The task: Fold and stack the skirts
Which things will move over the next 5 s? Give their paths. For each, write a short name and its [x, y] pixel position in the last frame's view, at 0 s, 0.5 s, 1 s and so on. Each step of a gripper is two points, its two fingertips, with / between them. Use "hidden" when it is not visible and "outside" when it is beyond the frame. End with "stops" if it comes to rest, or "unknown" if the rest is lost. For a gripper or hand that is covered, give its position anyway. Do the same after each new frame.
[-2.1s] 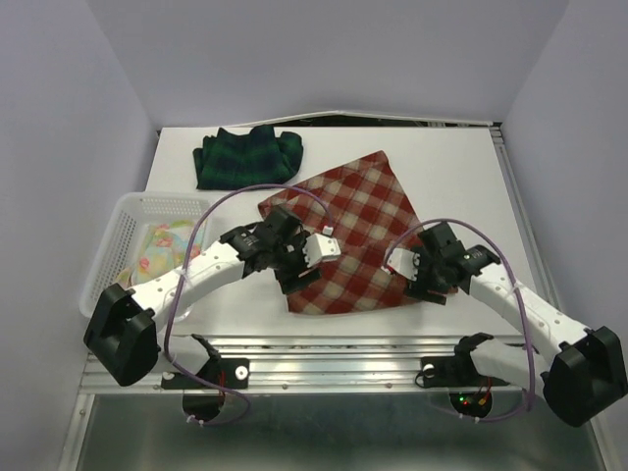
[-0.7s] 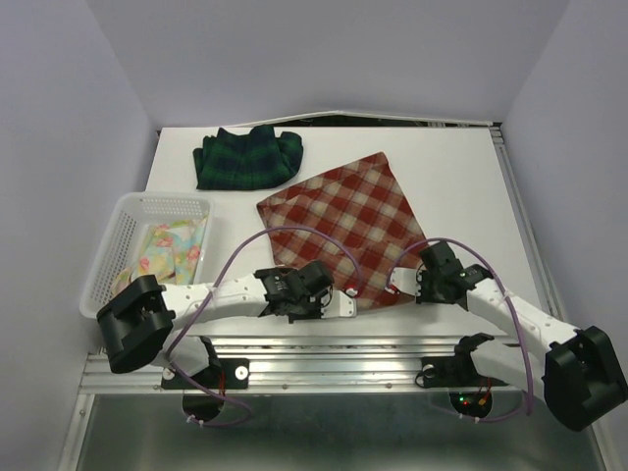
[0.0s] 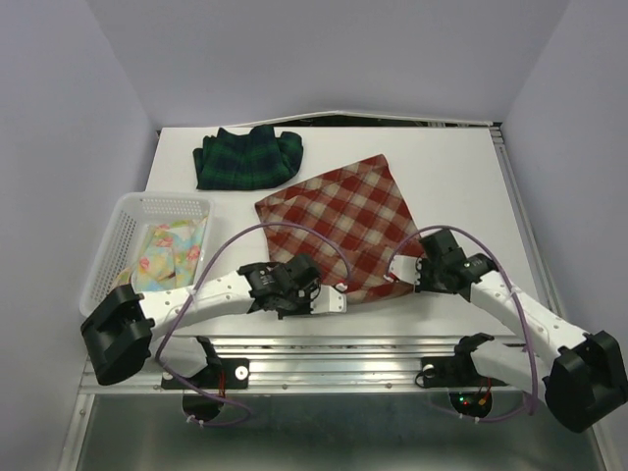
red plaid skirt: [346, 235] [345, 225] [357, 246] [354, 250] [348, 245] [345, 243] [361, 256] [367, 237] [363, 225] [358, 225] [359, 230]
robot's left gripper: [297, 305]/[297, 305] [296, 268]/[296, 268] [292, 286]/[292, 286] [285, 244]/[285, 244] [279, 221]/[280, 222] [273, 226]/[278, 232] [295, 273]/[297, 278] [311, 244]/[318, 263] [288, 228]/[300, 235] [302, 232]/[313, 242] [320, 240]/[322, 269]
robot's right gripper: [440, 277]/[440, 277] [449, 240]/[449, 240] [459, 240]/[459, 240] [432, 213]/[432, 213] [408, 208]/[410, 196] [401, 190]/[414, 163] [408, 252]/[425, 232] [404, 213]/[419, 193] [367, 177]/[383, 155] [369, 226]/[384, 207] [361, 228]/[378, 212]

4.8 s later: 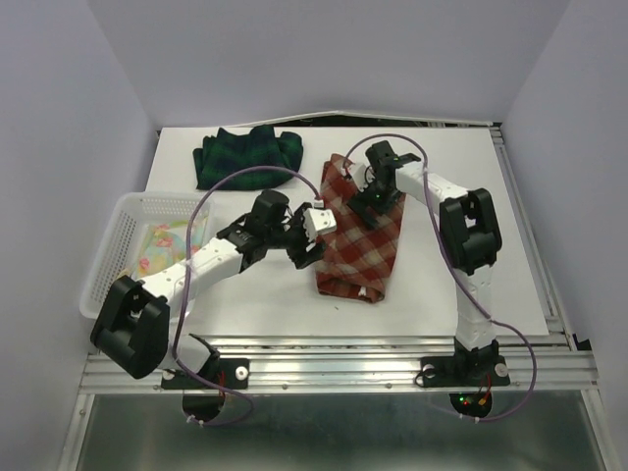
red plaid skirt: [359, 230] [359, 230] [358, 231] [357, 231] [356, 232] [356, 233] [355, 235] [352, 243] [348, 256] [345, 275] [342, 281]
robot's left gripper: [315, 232]/[323, 256] [319, 250]/[315, 278] [328, 263]/[315, 290] [333, 270]/[320, 294] [342, 270]/[327, 296] [356, 275]/[344, 301] [341, 298]/[341, 298] [350, 308]/[350, 308] [358, 304]/[358, 304] [352, 274]/[352, 274] [352, 281]/[352, 281]
robot's right gripper: [367, 228]/[383, 209] [352, 241]/[367, 230] [349, 264]/[362, 258] [348, 265]/[360, 259] [348, 265]/[360, 259] [347, 266]/[359, 260] [345, 260]/[358, 253] [345, 205]/[362, 195] [344, 223]/[354, 215] [342, 260]/[349, 252] [337, 207]/[348, 199]

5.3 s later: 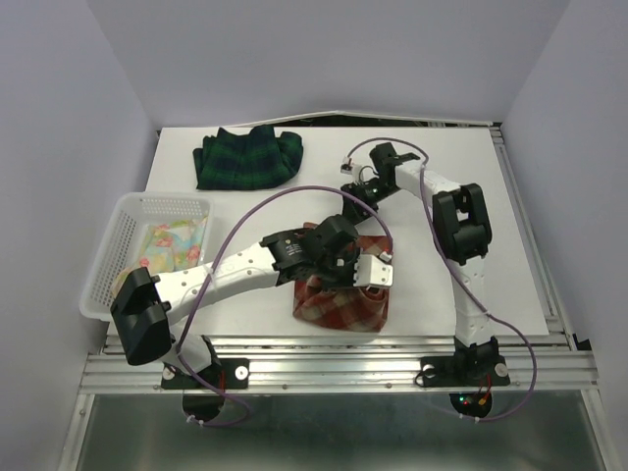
red plaid skirt: [342, 281] [342, 277] [343, 273] [344, 267] [344, 259] [343, 256] [342, 254] [341, 252] [339, 250] stops
robot's left gripper: [353, 281]/[353, 281] [352, 246]/[352, 246] [357, 233]/[357, 233] [358, 226]/[358, 228] [351, 214]/[352, 228] [348, 197]/[354, 215] [337, 205]/[348, 217] [342, 217]/[350, 224] [336, 209]/[336, 209] [332, 215]/[332, 215] [324, 213]/[329, 215]
robot's right gripper: [341, 229]/[351, 225] [340, 248]/[346, 249] [339, 250]/[344, 252] [339, 245]/[346, 247] [334, 217]/[349, 216] [364, 180]/[382, 181] [376, 196]/[388, 194] [371, 220]/[383, 220] [376, 230]/[388, 228] [377, 222]/[392, 220] [349, 239]/[357, 241]

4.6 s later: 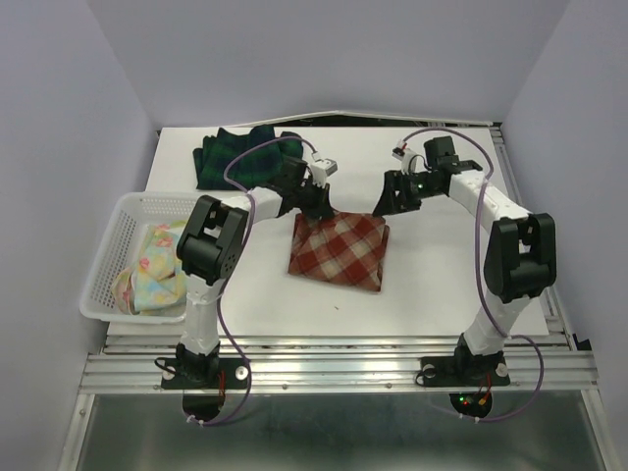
red plaid skirt: [339, 249] [336, 248] [339, 246] [339, 246] [339, 246] [339, 246] [339, 246] [338, 246] [338, 237] [334, 234] [330, 230]
robot's left gripper: [332, 215]/[332, 215] [316, 212]/[324, 215] [272, 180]/[299, 191] [243, 181]/[271, 182] [227, 184]/[254, 179] [230, 192]/[256, 186] [231, 196]/[256, 188] [241, 218]/[264, 210] [263, 235]/[284, 228] [285, 233]/[305, 230] [290, 234]/[312, 231]
robot's right gripper: [372, 215]/[385, 213] [349, 243]/[357, 246] [360, 211]/[372, 209] [300, 204]/[315, 199] [297, 219]/[311, 215] [294, 221]/[311, 216] [292, 226]/[305, 221] [302, 221]/[302, 221] [304, 203]/[304, 203] [299, 196]/[299, 196] [297, 196]/[297, 196]

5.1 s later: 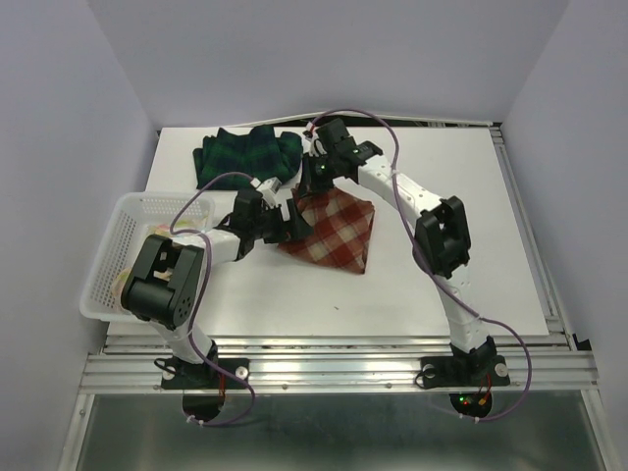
red plaid skirt: [330, 230] [330, 225] [330, 224] [327, 224] [324, 222] [318, 208] [315, 169] [299, 146] [284, 137] [276, 132] [266, 130]
robot's left gripper: [291, 233]/[313, 230] [296, 228]/[317, 224] [288, 217]/[311, 221] [292, 222]/[312, 227] [302, 224]/[317, 225] [298, 208]/[299, 208] [297, 163]/[301, 165] [284, 143]/[287, 145] [274, 137]/[277, 138] [266, 132]/[269, 132] [255, 130]/[257, 131]
robot's right gripper: [297, 195]/[297, 195] [299, 191]/[299, 191] [301, 190]/[301, 190] [298, 191]/[298, 191] [296, 188]/[296, 188] [309, 167]/[332, 172] [369, 159]/[393, 167] [368, 168]/[391, 175] stops

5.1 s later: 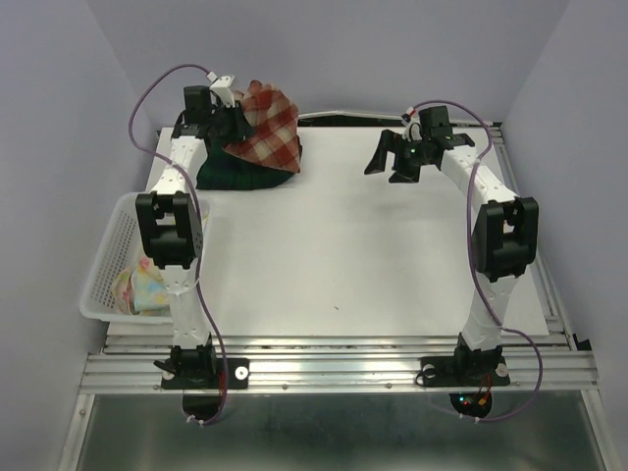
red plaid skirt: [264, 130] [257, 146] stops
pastel floral skirt: [160, 267] [160, 267] [160, 267] [160, 267] [160, 267] [160, 267] [160, 267] [160, 267] [160, 267] [160, 266] [157, 216]
robot's left gripper: [251, 131]/[254, 131] [233, 157]/[244, 155] [207, 145]/[231, 143] [187, 109]/[216, 113] [227, 114]/[241, 116] [234, 136]/[249, 130] [199, 101]/[227, 101] [133, 165]/[172, 179] [138, 240]/[169, 251] [163, 253]/[167, 255] [120, 157]/[120, 157]
robot's right gripper: [366, 172]/[388, 179] [366, 175]/[388, 182] [366, 175]/[388, 182] [371, 182]/[395, 185] [377, 186]/[402, 188] [377, 194]/[403, 196] [382, 190]/[409, 189] [391, 207]/[417, 202] [393, 218]/[419, 211] [396, 223]/[422, 216] [396, 217]/[422, 210]

